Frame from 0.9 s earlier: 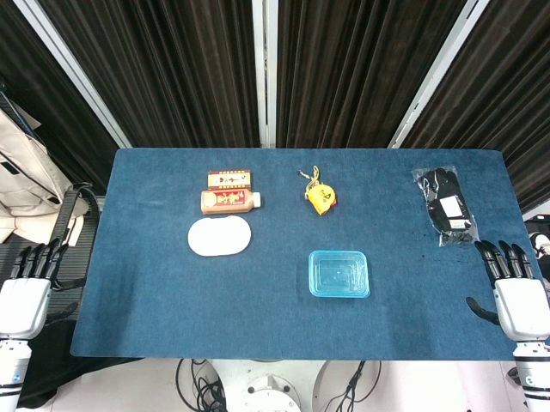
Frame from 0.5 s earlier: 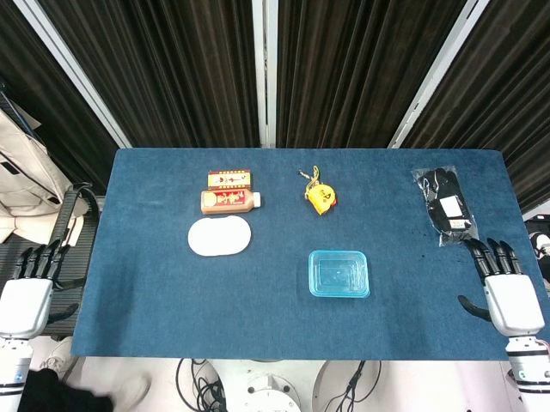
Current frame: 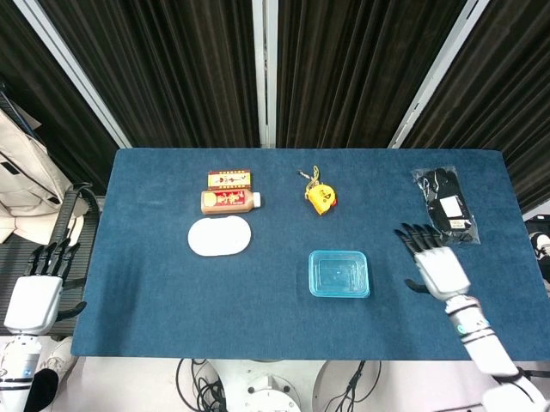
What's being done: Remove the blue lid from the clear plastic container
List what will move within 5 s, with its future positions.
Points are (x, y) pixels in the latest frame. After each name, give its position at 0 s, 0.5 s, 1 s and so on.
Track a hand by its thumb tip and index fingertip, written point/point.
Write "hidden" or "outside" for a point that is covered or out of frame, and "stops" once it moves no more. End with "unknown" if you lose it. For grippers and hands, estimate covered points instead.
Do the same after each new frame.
blue plastic lid: (339, 274) (318, 274) (281, 280) (278, 282) (279, 282) (280, 282) (282, 279) (285, 277) stops
clear plastic container: (339, 275) (318, 275) (281, 280) (278, 282) (279, 282) (280, 282) (282, 279) (285, 277) stops
left robot hand: (86, 303)/(79, 243) (90, 297)/(86, 238) (127, 290)/(135, 232) (205, 301)/(232, 250) (255, 313)/(293, 268) (259, 306)/(293, 258) (259, 301)/(287, 252) (261, 298)/(285, 250) stops
right robot hand: (406, 281)/(394, 230) (349, 274)/(324, 226) (317, 276)/(287, 230) (342, 271)/(323, 223) (400, 258)/(396, 202) (397, 261)/(392, 206) (381, 273)/(373, 220) (341, 288)/(328, 240) (309, 304)/(292, 261) (302, 307)/(282, 267) (301, 305)/(282, 264)

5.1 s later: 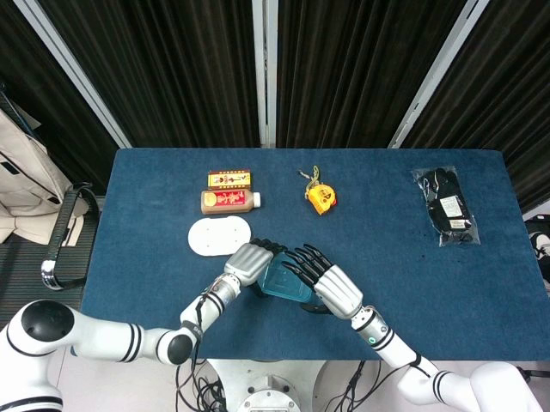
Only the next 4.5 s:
blue plastic lid: (286, 276) (287, 274) (287, 272) (288, 273) (288, 273) (287, 271) (297, 275) (328, 274) (374, 251) (365, 230)
clear plastic container: (286, 276) (287, 276) (287, 275) (288, 275) (288, 276) (289, 280) (312, 283) (330, 285) stops
left robot hand: (265, 296)/(287, 249) (266, 294)/(286, 248) (266, 294)/(288, 247) (265, 295)/(289, 248) (265, 296)/(288, 248) (265, 298)/(291, 246) (254, 289)/(280, 237) (235, 276)/(257, 222) (183, 258)/(191, 202) (145, 257)/(143, 198)
right robot hand: (301, 305)/(282, 263) (302, 301)/(284, 259) (302, 299)/(287, 256) (302, 297)/(289, 259) (304, 292)/(296, 273) (308, 282)/(299, 276) (313, 278)/(303, 272) (336, 257)/(328, 252) (376, 230)/(370, 225) (373, 234)/(360, 196)

